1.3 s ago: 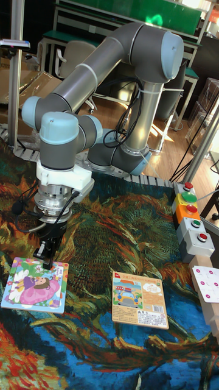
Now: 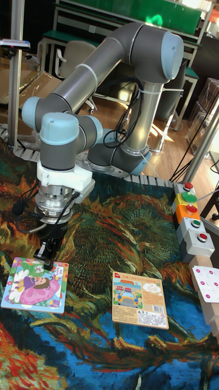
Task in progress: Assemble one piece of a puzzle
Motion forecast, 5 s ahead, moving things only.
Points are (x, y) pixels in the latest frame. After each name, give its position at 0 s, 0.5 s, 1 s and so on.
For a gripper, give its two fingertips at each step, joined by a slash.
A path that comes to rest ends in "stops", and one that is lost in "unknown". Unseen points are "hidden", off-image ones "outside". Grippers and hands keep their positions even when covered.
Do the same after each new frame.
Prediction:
black robot gripper: (48, 270)/(48, 268) (48, 269)/(48, 267) (48, 268)/(48, 266) (48, 267)/(49, 266) (45, 269)/(46, 267) (42, 270)/(43, 269) (41, 268)/(42, 266) (40, 265)/(41, 264) (41, 265)/(41, 264) (41, 265)/(42, 264) (53, 262)/(53, 261)

